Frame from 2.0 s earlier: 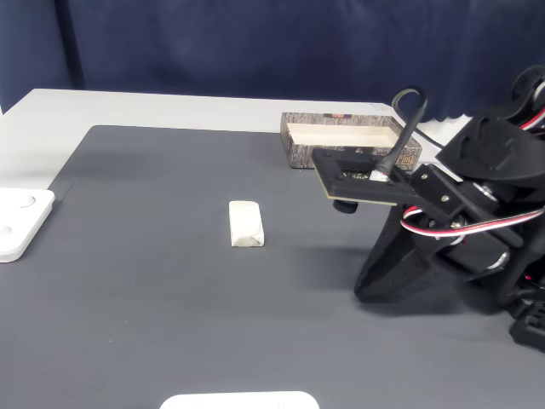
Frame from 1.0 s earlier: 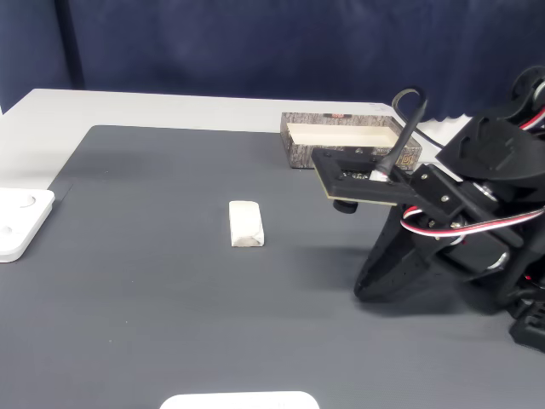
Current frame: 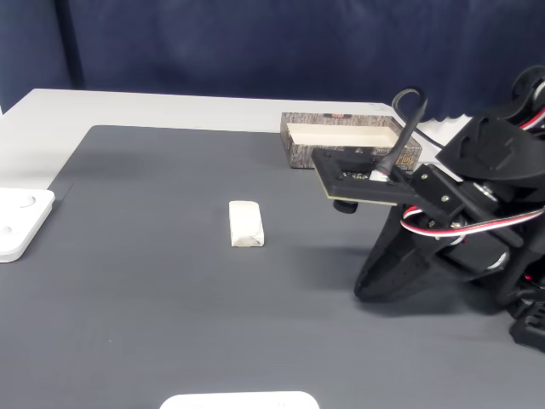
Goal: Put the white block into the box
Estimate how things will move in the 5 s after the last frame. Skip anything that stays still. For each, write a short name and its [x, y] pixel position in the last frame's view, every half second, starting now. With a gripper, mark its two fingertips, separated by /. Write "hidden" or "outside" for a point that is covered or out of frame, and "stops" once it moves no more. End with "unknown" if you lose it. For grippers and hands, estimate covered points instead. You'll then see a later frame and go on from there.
gripper: [366, 304]/[366, 303] [366, 304]/[366, 303] [376, 295]/[376, 294] [363, 248]/[362, 248] [333, 215]/[333, 215] [269, 200]/[270, 199] [254, 197]/[254, 197] [252, 200]/[252, 200] [246, 202]/[246, 202] [235, 192]/[236, 192] [234, 190]/[234, 190]

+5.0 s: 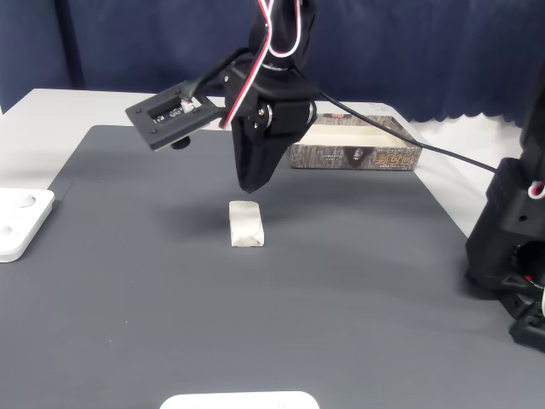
gripper: [234, 190]/[234, 190] [246, 199]/[247, 199] [244, 188]/[245, 188] [245, 183]/[245, 183] [238, 182]/[241, 185] [232, 184]/[269, 212] [226, 187]/[269, 218] [213, 195]/[257, 227] [216, 208]/[259, 239] [217, 211]/[259, 242] [215, 213]/[256, 244]

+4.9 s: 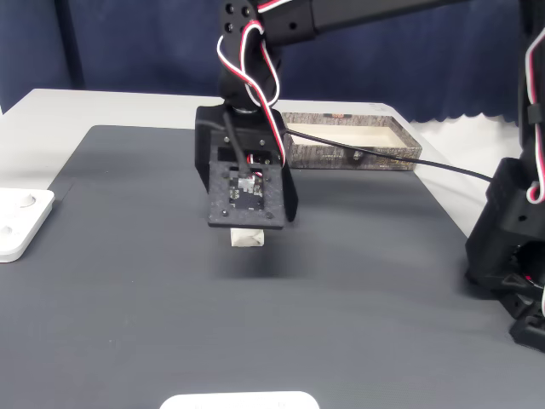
white block: [246, 224] [246, 224] [246, 224] [246, 224] [244, 223] [244, 223] [245, 222] [255, 201] [272, 177] [285, 140] [312, 107]
gripper: [218, 215]/[260, 245] [213, 212]/[252, 242] [215, 216]/[252, 243] [217, 220]/[245, 241] [218, 219]/[239, 235] [219, 218]/[235, 231] [221, 218]/[238, 230] [229, 188]/[247, 200] [253, 174]/[271, 182] [268, 133]/[285, 143] [295, 99]/[311, 109]

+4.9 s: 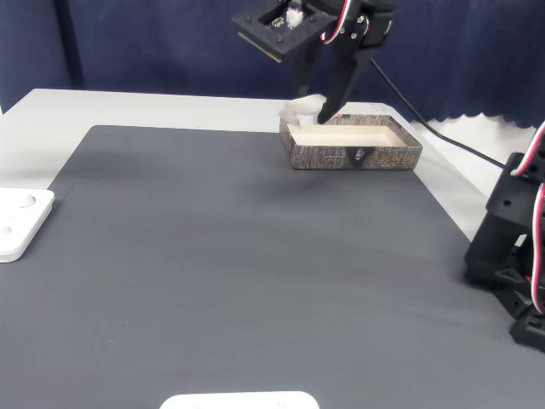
white block: [308, 110] [339, 86] [342, 99] [337, 119] [343, 134] [352, 135] [349, 136] [349, 139] [348, 141] stops
gripper: [291, 102]/[306, 112] [330, 73]/[342, 83] [321, 86]/[331, 94] [320, 106]/[330, 114] [329, 123]/[338, 130] [338, 126]/[346, 132] [336, 125]/[347, 134] [335, 125]/[353, 140] [332, 99]/[351, 114] [339, 90]/[351, 96] [333, 112]/[333, 112]

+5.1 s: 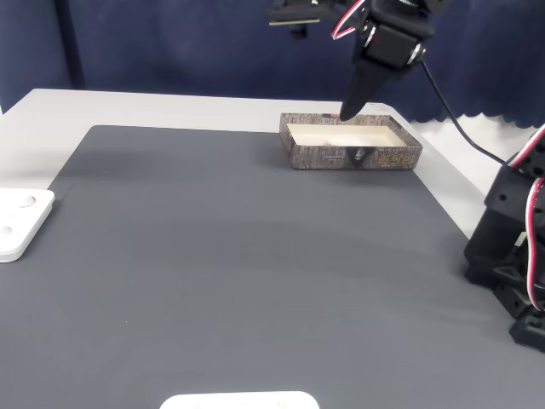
gripper: [328, 113]/[329, 113] [332, 152]/[332, 152] [352, 205]/[352, 205] [367, 226]/[367, 226] [365, 230]/[365, 230] [354, 252]/[354, 252] [347, 280]/[347, 280] [355, 293]/[355, 293] [363, 298]/[362, 297] stops

